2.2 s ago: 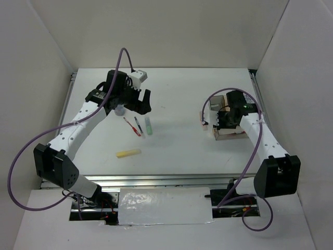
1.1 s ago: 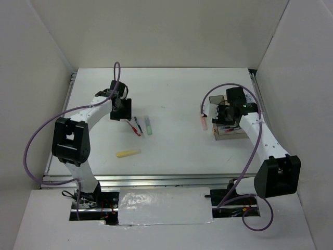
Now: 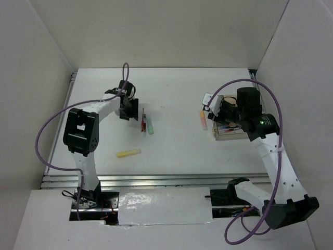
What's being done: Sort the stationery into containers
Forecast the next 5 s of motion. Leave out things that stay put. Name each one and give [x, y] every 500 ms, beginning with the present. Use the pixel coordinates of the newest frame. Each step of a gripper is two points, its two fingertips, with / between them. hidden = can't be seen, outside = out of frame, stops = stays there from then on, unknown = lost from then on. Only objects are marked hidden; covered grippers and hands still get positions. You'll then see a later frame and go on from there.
red pen: [143, 120] [143, 120] [140, 120] [136, 115] [140, 118] hidden hidden hidden hidden hidden hidden
robot's left gripper: [129, 120]/[138, 119] [137, 111]/[145, 111] [140, 111]/[142, 111] [138, 107]/[138, 107] [156, 119]/[157, 119] [161, 132]/[161, 132] [164, 135]/[164, 135] [164, 135]/[164, 135] [160, 137]/[167, 133] [146, 115]/[157, 113] [147, 112]/[159, 113]
robot's right gripper: [210, 115]/[213, 108] [210, 116]/[212, 109] [209, 116]/[212, 110] [203, 119]/[205, 112] [162, 147]/[157, 133] [151, 158]/[145, 149] [148, 160]/[143, 154] [147, 158]/[144, 154] [146, 157]/[145, 156] [200, 130]/[200, 128] [221, 129]/[221, 128]

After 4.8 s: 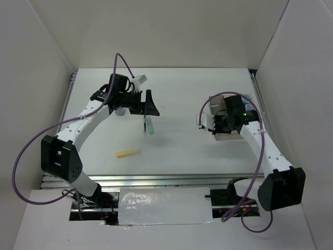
robot's left gripper: [148, 114]/[159, 114] [144, 114]/[157, 114] [132, 111]/[147, 111] [135, 114]/[145, 115] [138, 119]/[146, 120] [140, 121]/[148, 121] [139, 115]/[146, 116] [139, 112]/[146, 112] [140, 113]/[147, 113] [141, 116]/[147, 117] [144, 118]/[145, 118]
robot's right gripper: [217, 128]/[217, 127] [223, 130]/[223, 129] [226, 130]/[225, 126] [227, 125]/[228, 120] [226, 113]/[228, 108] [227, 116]/[229, 111] [227, 119]/[229, 114] [225, 122]/[227, 117] [225, 123]/[228, 118] [225, 124]/[227, 119] [223, 124]/[225, 119]

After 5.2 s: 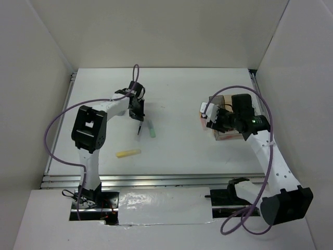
black pen with clear cap: [140, 129] hidden hidden hidden hidden hidden hidden [237, 133] stops
robot's left gripper: [141, 120]/[143, 120] [158, 124]/[159, 124] [162, 129]/[163, 129] [163, 130]/[164, 129] [145, 121]/[155, 115] [139, 119]/[150, 114] [135, 120]/[147, 115] [125, 121]/[139, 119] [127, 133]/[135, 138] [129, 148]/[134, 157] [132, 148]/[134, 152]
robot's right gripper: [210, 125]/[213, 116] [163, 150]/[158, 133] [151, 156]/[145, 148] [148, 149]/[147, 148] [171, 133]/[170, 131] [221, 124]/[221, 123] [224, 128]/[224, 127] [228, 132]/[229, 119] [221, 115]/[228, 101] [212, 115]/[223, 105] [215, 111]/[226, 105]

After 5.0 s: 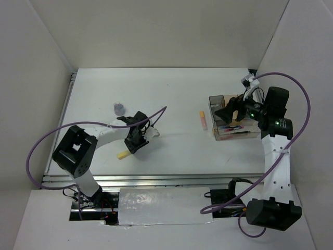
yellow highlighter: [129, 152] [145, 126] [154, 106] [158, 106] [161, 104] [203, 95] [230, 102] [233, 109] stops
green highlighter: [151, 128] [151, 128] [151, 128] [151, 128] [151, 128] [151, 128] [151, 128] [151, 128] [150, 128] [149, 129] [153, 107]
robot's left gripper: [132, 149]/[134, 152] [147, 121]/[151, 124] [154, 101]/[157, 100] [158, 102]/[161, 101] [158, 100]/[162, 98] [132, 97]/[148, 97] [136, 103]/[153, 107] [138, 115]/[153, 118] [142, 124]/[153, 126] [147, 128]/[151, 128] [152, 106]/[156, 106]
robot's right gripper: [216, 111]/[226, 104] [205, 111]/[214, 106] [175, 111]/[184, 107] [156, 109]/[166, 105] [158, 109]/[160, 108] [202, 97]/[205, 97] [231, 108]/[233, 108] [232, 111]/[238, 110] [230, 106]/[237, 105] [215, 92]/[222, 90] [189, 93]/[198, 88]

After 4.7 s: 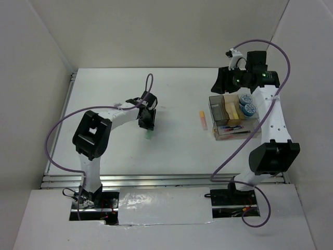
green highlighter: [149, 130] [155, 100] [161, 101] [161, 101] [161, 100] [226, 83] [241, 102] [238, 109] [239, 111] [239, 111] hidden
robot's left gripper: [148, 128]/[152, 129] [154, 95]/[157, 95] [161, 99]/[165, 99] [161, 98]/[164, 99] [161, 99]/[165, 99] [151, 101]/[165, 106] [150, 110]/[164, 118] [145, 111]/[160, 118] [141, 113]/[156, 118] [137, 111]/[152, 112] [136, 111]/[152, 113]
robot's right gripper: [211, 90]/[219, 88] [177, 94]/[185, 91] [160, 89]/[165, 88] [160, 88]/[166, 88] [160, 88]/[162, 89] [221, 74]/[223, 74] [238, 94]/[240, 94] [232, 100]/[235, 100] [227, 96]/[232, 95] [194, 108]/[202, 105] [193, 115]/[201, 113]

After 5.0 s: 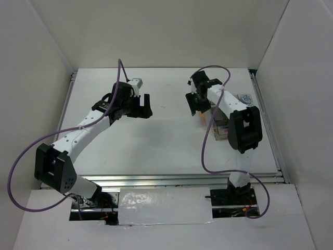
orange highlighter: [203, 120] [203, 120] [203, 120] [199, 121] [195, 121] [191, 104] [188, 126] [182, 135] [178, 140] [177, 144] [176, 146]
robot's left gripper: [136, 111]/[152, 113] [136, 111]/[152, 113] [136, 112]/[151, 113] [135, 112]/[151, 113] [136, 113]/[151, 113] [133, 113]/[145, 115] [140, 115]/[149, 118] [155, 132]/[163, 139] [162, 133]/[169, 138] [168, 132]/[173, 134] [168, 138]/[172, 142]
robot's right gripper: [193, 115]/[201, 113] [194, 120]/[206, 117] [194, 122]/[206, 120] [194, 123]/[201, 122] [193, 126]/[197, 125] [192, 110]/[195, 108] [188, 128]/[188, 124] [185, 130]/[184, 126] [179, 137]/[179, 136] [177, 141]/[177, 140] [177, 143]/[176, 141]

